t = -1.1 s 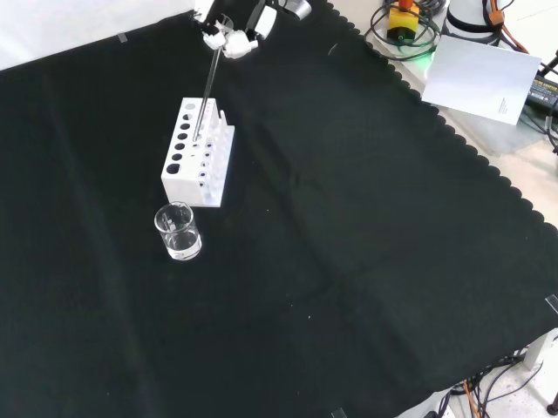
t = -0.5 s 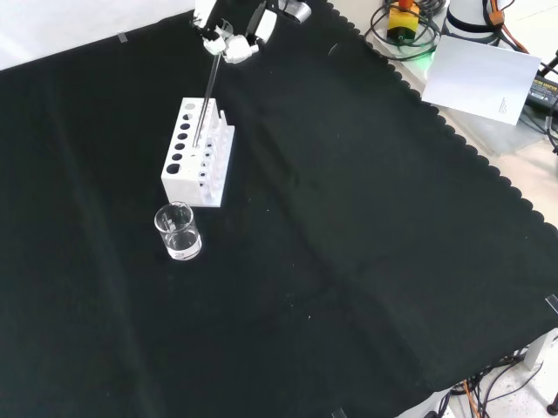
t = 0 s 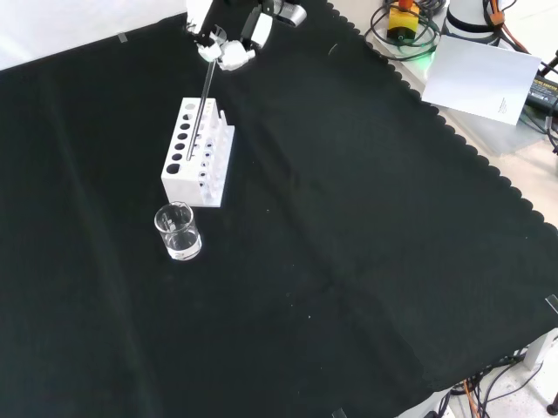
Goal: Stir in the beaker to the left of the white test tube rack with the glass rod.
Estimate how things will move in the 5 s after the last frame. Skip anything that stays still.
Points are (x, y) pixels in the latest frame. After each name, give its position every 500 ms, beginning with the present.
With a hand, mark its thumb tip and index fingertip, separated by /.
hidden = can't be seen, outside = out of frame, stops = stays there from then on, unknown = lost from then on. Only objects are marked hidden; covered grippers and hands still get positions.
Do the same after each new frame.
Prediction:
glass rod: (204, 97) (200, 120) (196, 143) (183, 157) (181, 166) (181, 175) (186, 186) (183, 193) (175, 192) (178, 187) (186, 188)
white five-fingered robot hand: (220, 59)/(211, 53) (216, 81)/(207, 77) (213, 103)/(203, 101) (197, 117)/(187, 117) (191, 128)/(181, 128) (189, 139)/(180, 139) (193, 153)/(183, 153) (191, 162)/(181, 162) (183, 160)/(173, 161) (185, 155)/(175, 156) (193, 156)/(183, 157)

